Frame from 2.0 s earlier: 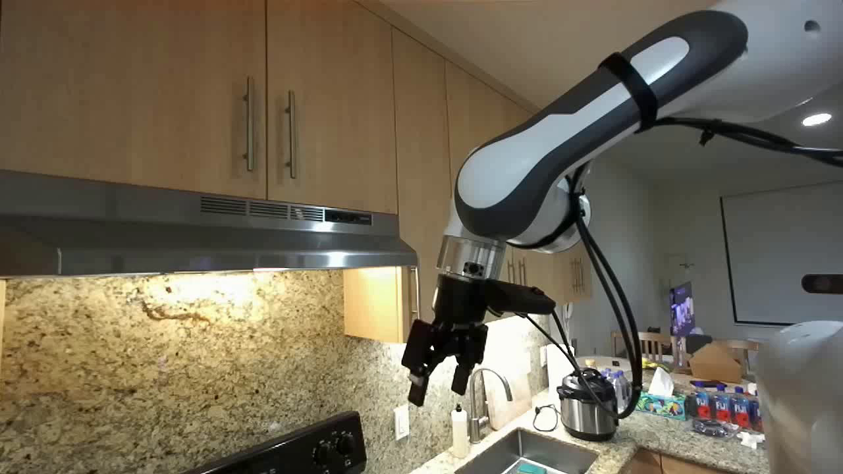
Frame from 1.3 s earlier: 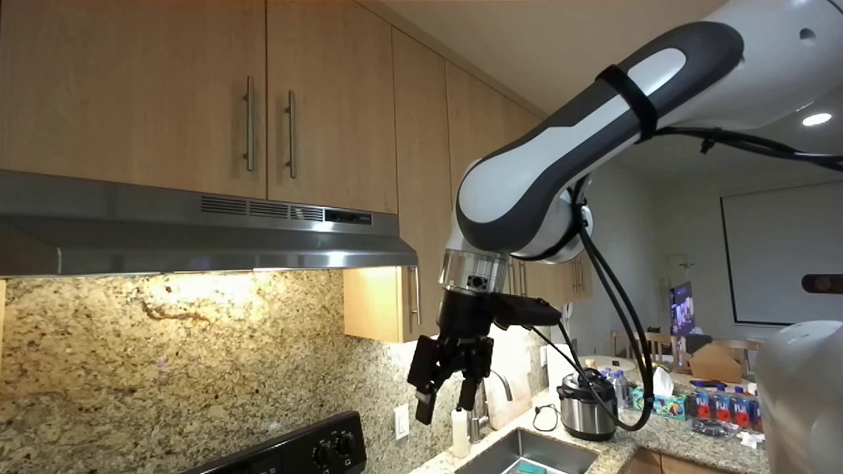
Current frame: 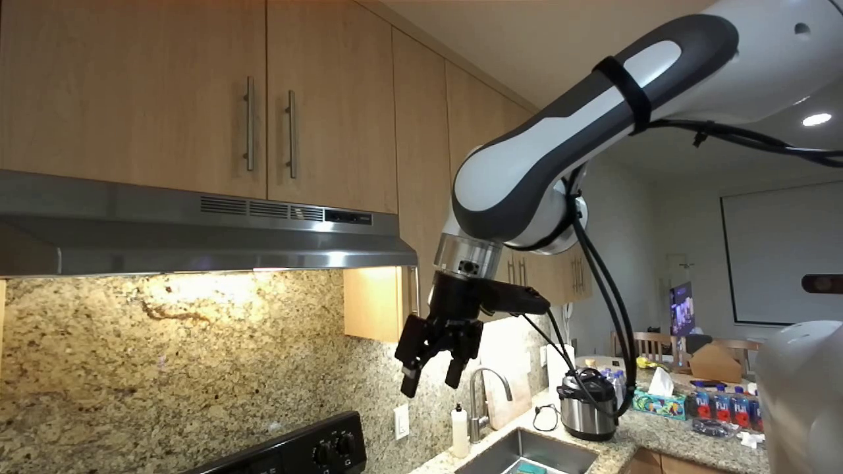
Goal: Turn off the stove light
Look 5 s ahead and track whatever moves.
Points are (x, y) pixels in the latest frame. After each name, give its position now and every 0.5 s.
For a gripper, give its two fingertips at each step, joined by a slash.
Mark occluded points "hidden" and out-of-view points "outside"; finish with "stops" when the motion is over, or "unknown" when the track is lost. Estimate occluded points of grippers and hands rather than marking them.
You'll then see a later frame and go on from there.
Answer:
gripper: (449, 386)/(408, 393) (343, 306)/(281, 305) (308, 233)/(242, 227) (294, 227)/(230, 222) (293, 228)/(228, 223) (311, 225)/(252, 219) (352, 229)/(298, 225) (388, 222)/(340, 215) (397, 213)/(354, 203) (401, 218)/(359, 211) (410, 224)/(370, 218)

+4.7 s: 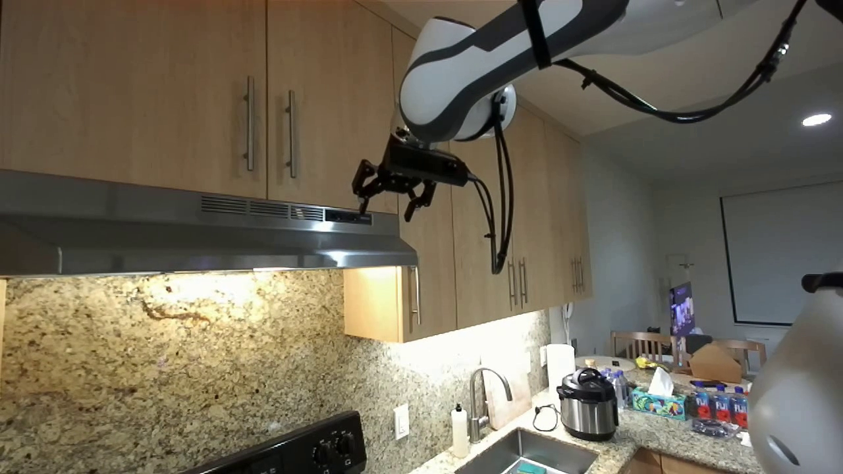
gripper: (405, 219)/(364, 212) (407, 229)/(369, 223) (402, 228)/(365, 222) (400, 222)/(364, 216) (395, 216)/(360, 211) (393, 216)/(358, 210) (393, 217)/(357, 211) (397, 217)/(362, 210) (397, 222)/(363, 216) (393, 222)/(360, 214) (386, 224)/(353, 217)

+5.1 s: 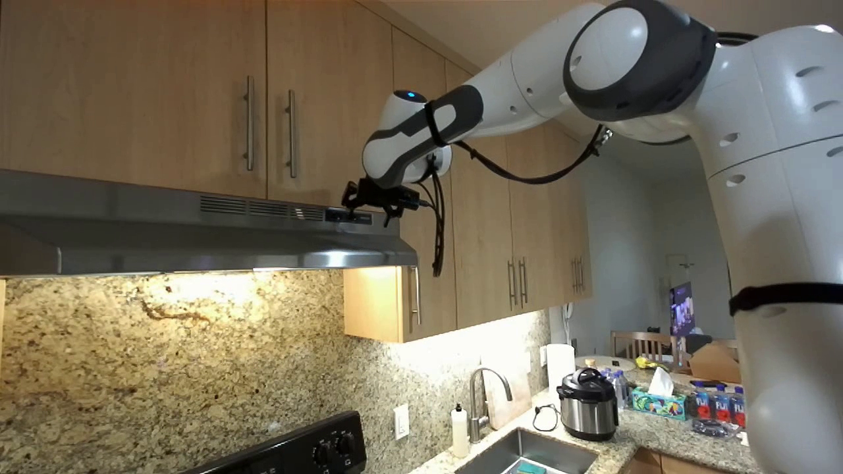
gripper: (384, 225)/(352, 218) (391, 226)/(360, 220) (384, 227)/(352, 221) (383, 227)/(351, 221) (382, 227)/(350, 221) (384, 227)/(352, 222) (390, 227)/(359, 222) (389, 225)/(358, 221) (398, 234)/(368, 226) (410, 235)/(380, 226) (391, 227)/(360, 217)

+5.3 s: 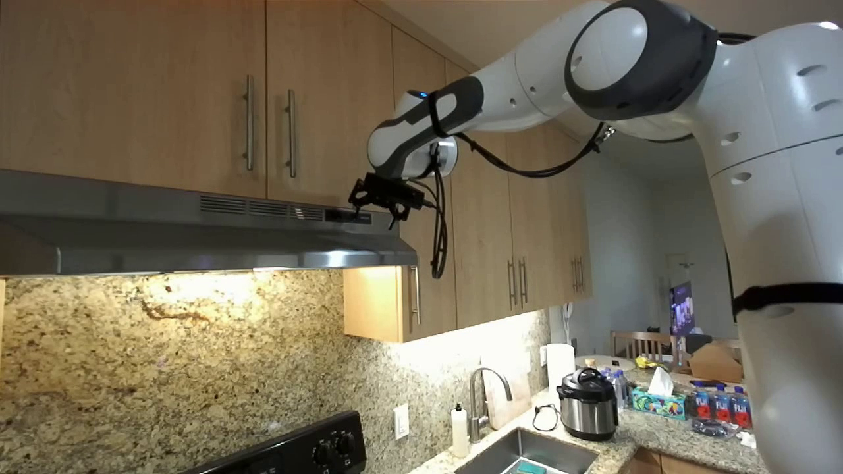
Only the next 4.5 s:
gripper: (389, 228)/(357, 218) (384, 228)/(353, 218) (386, 226)/(355, 218) (385, 230)/(354, 224) (406, 231)/(377, 226) (406, 224)/(376, 218) (401, 223)/(370, 214) (403, 225)/(368, 218) (413, 244)/(376, 240) (445, 286)/(405, 283)

